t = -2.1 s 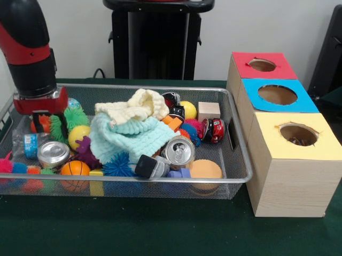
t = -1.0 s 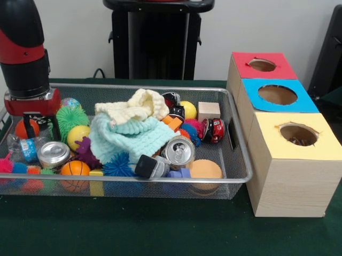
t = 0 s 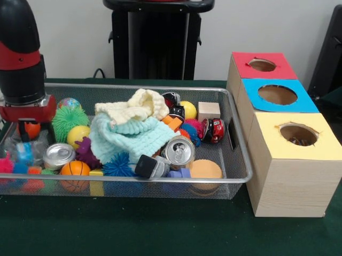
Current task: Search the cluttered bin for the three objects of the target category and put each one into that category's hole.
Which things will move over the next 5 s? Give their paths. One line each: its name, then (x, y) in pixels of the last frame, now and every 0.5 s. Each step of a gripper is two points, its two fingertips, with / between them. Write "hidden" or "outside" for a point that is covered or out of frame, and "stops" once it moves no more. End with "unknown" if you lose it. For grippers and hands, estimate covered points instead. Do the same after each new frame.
gripper: (46, 149)/(27, 150) (44, 161)/(26, 161) (43, 161)/(27, 161) (36, 162)/(36, 162) (36, 160)/(36, 160) (36, 125)/(36, 125) (36, 111)/(30, 111) (48, 112)/(27, 113) (57, 117)/(35, 119) (74, 118)/(54, 123) (83, 117)/(63, 124)

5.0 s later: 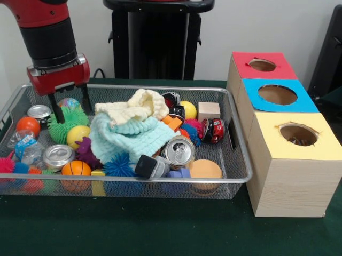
gripper: (83, 117)/(63, 124) (75, 118)/(55, 126) (50, 129)/(28, 136) (45, 149)/(22, 157) (53, 166)/(32, 176) (53, 165)/(32, 176) (50, 164)/(28, 174) (26, 161)/(3, 170) (13, 156)/outside (14, 144)/outside (26, 135)/(6, 143)

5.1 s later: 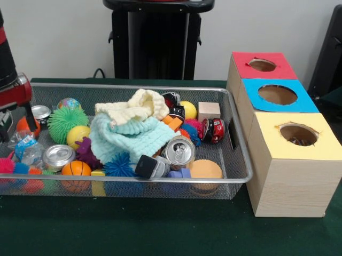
gripper: (29, 135)/(9, 144) (42, 142)/(23, 151) (52, 148)/(34, 157) (48, 151)/(30, 160) (39, 151)/(19, 160) (24, 142)/(4, 150) (21, 122)/(1, 129) (48, 115)/(31, 124) (71, 126)/(55, 136) (74, 129)/(58, 137) (71, 112)/(53, 118)

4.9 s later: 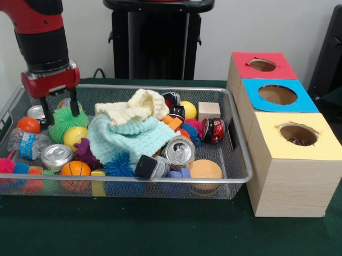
gripper: (71, 117)/(53, 124) (85, 103)/(65, 107) (111, 104)/(93, 108) (114, 102)/(97, 105) (107, 95)/(89, 97) (85, 81)/(67, 81) (81, 83)/(64, 83) (83, 97)/(65, 98) (85, 99)/(67, 101) (81, 95)/(63, 97) (67, 92)/(48, 95)

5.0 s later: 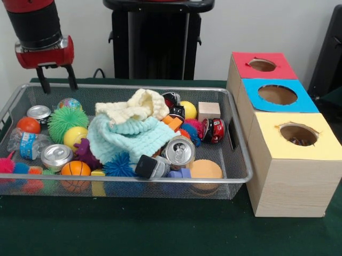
gripper: (65, 93)/(45, 95) (55, 101)/(35, 104) (39, 130)/(17, 133) (37, 141)/(15, 146) (36, 143)/(15, 148) (40, 147)/(20, 152) (43, 151)/(23, 156) (43, 152)/(24, 158) (32, 159)/(32, 159) (31, 161)/(31, 161) (42, 152)/(22, 158)

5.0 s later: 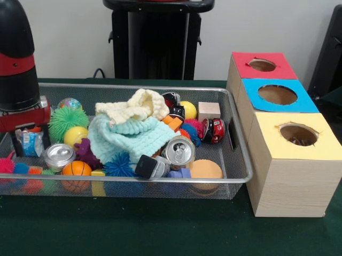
crushed plastic bottle with blue label: (31, 144) (32, 144) (31, 144) (32, 144) (35, 144) (38, 147) (39, 148) (39, 149) (33, 146) (32, 147) (30, 149)
crushed silver can: (59, 157) (57, 157) (57, 157) (57, 157) (57, 157) (58, 158) (58, 158) (58, 159) (55, 163) stops
yellow ball: (76, 139) (76, 139) (76, 139) (77, 139) (79, 140) (82, 141) (83, 141) (85, 143) (81, 145) (82, 145) (75, 145)
purple rubber toy: (87, 154) (87, 154) (87, 154) (87, 154) (88, 154) (89, 153) (90, 153) (91, 153) stops
small orange basketball: (77, 175) (76, 175) (76, 175) (76, 175) (76, 175) (76, 175) (76, 175) (78, 175) (82, 174) (84, 173) (84, 172)
gripper: (41, 153)/(22, 158) (45, 147)/(25, 153) (42, 135)/(22, 140) (37, 120)/(17, 125) (62, 132)/(45, 139) (69, 135)/(52, 143) (70, 135)/(53, 144) (72, 140)/(56, 148) (60, 154)/(42, 161) (62, 166)/(45, 173) (54, 171)/(54, 171)

